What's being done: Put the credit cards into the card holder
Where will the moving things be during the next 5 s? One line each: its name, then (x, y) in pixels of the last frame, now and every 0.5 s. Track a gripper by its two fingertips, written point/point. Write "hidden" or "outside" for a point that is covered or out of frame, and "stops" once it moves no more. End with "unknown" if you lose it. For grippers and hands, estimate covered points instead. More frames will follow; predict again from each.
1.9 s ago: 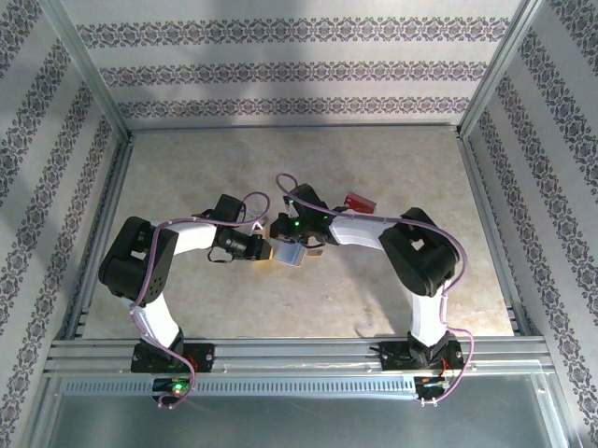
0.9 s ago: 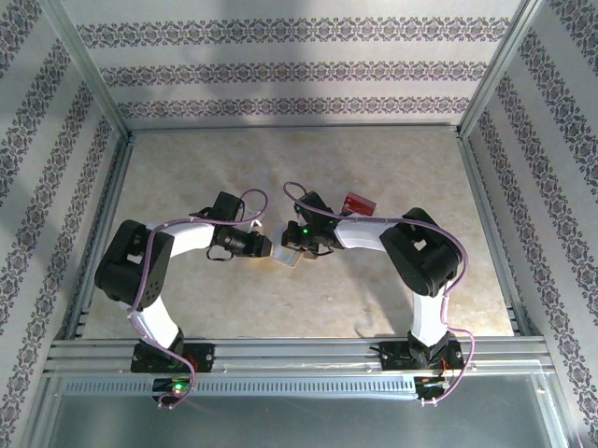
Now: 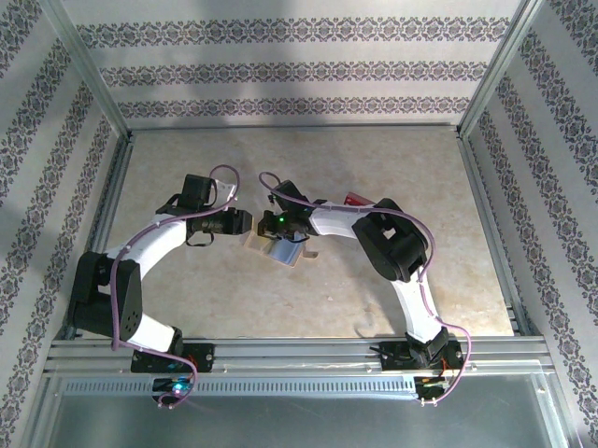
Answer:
robot's left gripper: (243, 222)/(252, 223) (243, 219)/(253, 221) (270, 190)/(286, 201) (312, 199)/(331, 218) (315, 209)/(332, 228) (314, 204)/(332, 222) (309, 189)/(329, 206) (315, 196)/(334, 209) (323, 199)/(336, 207) (328, 203)/(339, 210) (328, 204)/(338, 211)
robot's right gripper: (260, 234)/(260, 234) (270, 240)/(270, 241) (321, 194)/(336, 194) (359, 193)/(390, 189) (356, 199)/(383, 192) (360, 198)/(386, 194) (354, 199)/(377, 199) (354, 203)/(376, 204) (354, 207)/(375, 211) (357, 204)/(381, 205) (360, 210)/(384, 209)

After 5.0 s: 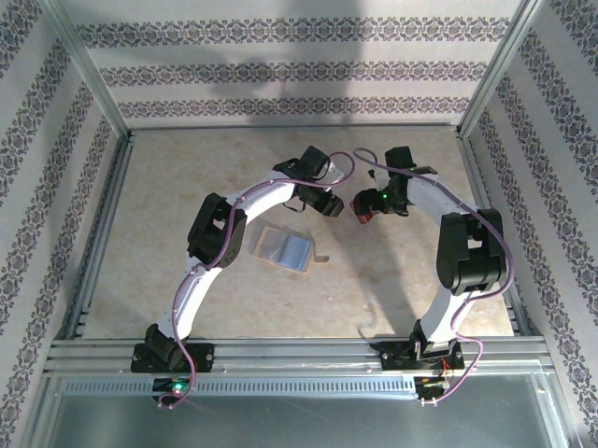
robot's right gripper: (360, 210)/(384, 209) (364, 211)/(388, 209) (366, 211)/(390, 208) (369, 209)/(392, 207) (369, 208)/(392, 206) (366, 216)/(388, 213) (369, 216)/(389, 213) (371, 215)/(389, 212) (373, 213)/(389, 210) stops

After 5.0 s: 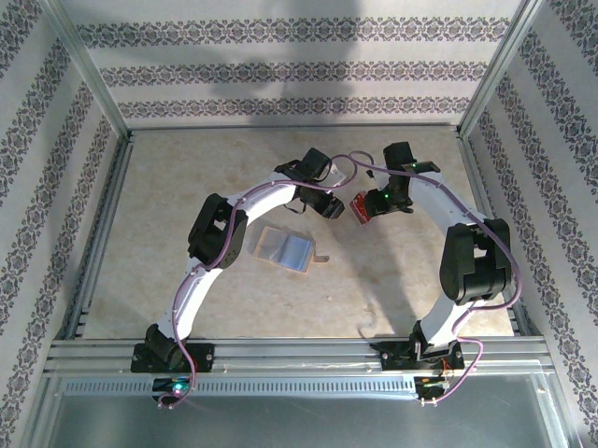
red credit card: (363, 207) (363, 207) (363, 207) (363, 207) (364, 206) (364, 206) (365, 205) (365, 199) (357, 177) (322, 165) (307, 159)
robot's left gripper: (328, 205)/(339, 214) (328, 205)/(339, 214) (328, 205)/(339, 214) (328, 205)/(339, 214) (329, 205)/(339, 214) (330, 205)/(340, 214) (330, 205)/(340, 214) (330, 204)/(341, 214) (329, 181)/(343, 194) (282, 179)/(290, 177) (298, 169)/(300, 167)
robot's right gripper: (371, 210)/(385, 207) (369, 213)/(384, 209) (371, 213)/(383, 210) (372, 212)/(383, 209) (373, 210)/(382, 208) (376, 210)/(377, 209) (374, 209)/(374, 209) (373, 207)/(373, 207) (371, 184)/(372, 184) (331, 178)/(331, 179) (314, 172)/(314, 172)

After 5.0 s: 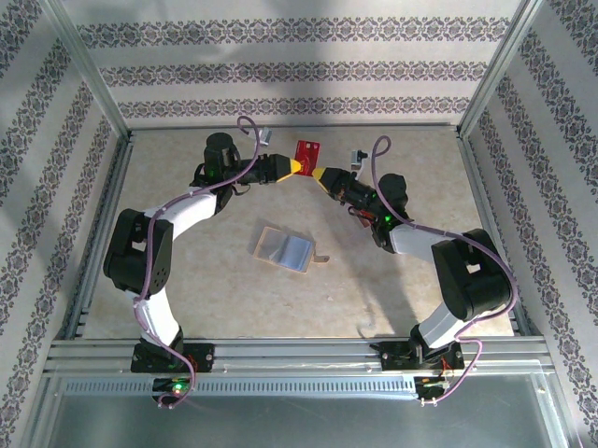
red credit card: (306, 159) (308, 161) (308, 162) (309, 163) (307, 209) (299, 240) (293, 258) (290, 258) (286, 258) (284, 255) (283, 250)
robot's left gripper: (298, 169)/(300, 167) (300, 167)/(300, 167) (303, 170)/(303, 170) (303, 170)/(304, 170) (269, 183)/(271, 183) (254, 225)/(255, 225) (267, 236)/(267, 236) (263, 245)/(263, 245) stops
robot's right gripper: (314, 172)/(314, 172) (313, 174)/(314, 177) (317, 161)/(317, 164) (314, 166)/(314, 166) (313, 211)/(313, 211) (295, 258)/(295, 258) (295, 253)/(295, 253) (293, 255)/(293, 256) (291, 257)/(291, 257) (289, 255)/(289, 255) (287, 250)/(288, 250)

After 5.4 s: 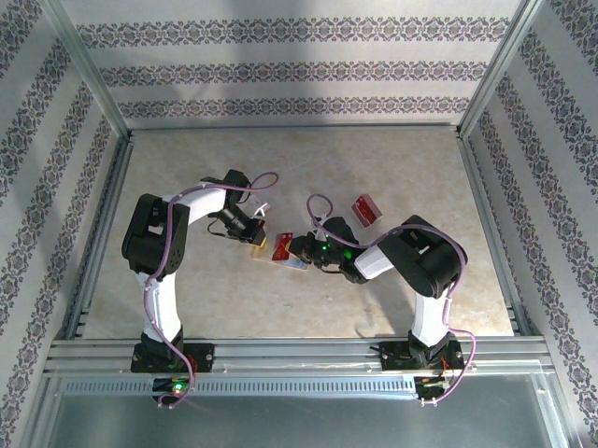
red credit card: (282, 246) (280, 246) (278, 246) (279, 247) (280, 248) (280, 248) (280, 249) (280, 249) (275, 248) (270, 247) (270, 247)
robot's right gripper: (287, 247)/(287, 247) (286, 246)/(286, 246) (281, 247)/(282, 247) (286, 248)/(290, 251) (289, 250)/(292, 252) (285, 249)/(287, 250) (288, 249)/(292, 250) (289, 252)/(293, 253) (284, 250)/(286, 250) (279, 250)/(281, 250) (275, 247)/(278, 248)

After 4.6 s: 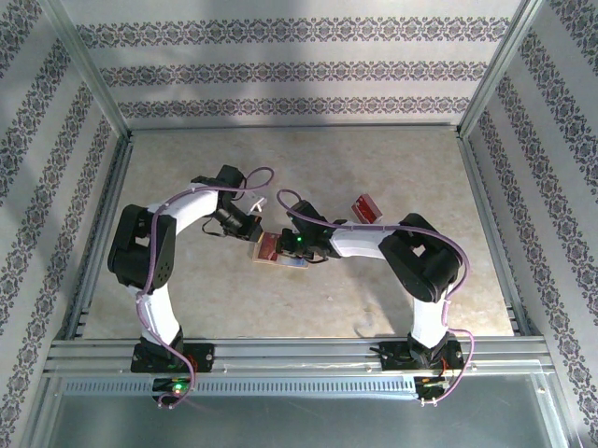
robot's left gripper: (260, 241)/(260, 241) (260, 245)/(260, 245) (262, 244)/(263, 244) (265, 239)/(272, 241) (278, 245)/(287, 250) (279, 250)/(285, 253) (281, 252)/(284, 253) (281, 252)/(283, 253) (280, 252)/(284, 253) (275, 247)/(279, 248) (276, 249)/(280, 250)
robot's right gripper: (278, 250)/(280, 250) (275, 248)/(278, 249) (289, 245)/(294, 247) (296, 249)/(302, 251) (307, 256)/(313, 258) (305, 251)/(311, 253) (301, 252)/(307, 255) (297, 251)/(303, 254) (293, 246)/(297, 248) (294, 252)/(300, 255) (294, 255)/(296, 256)

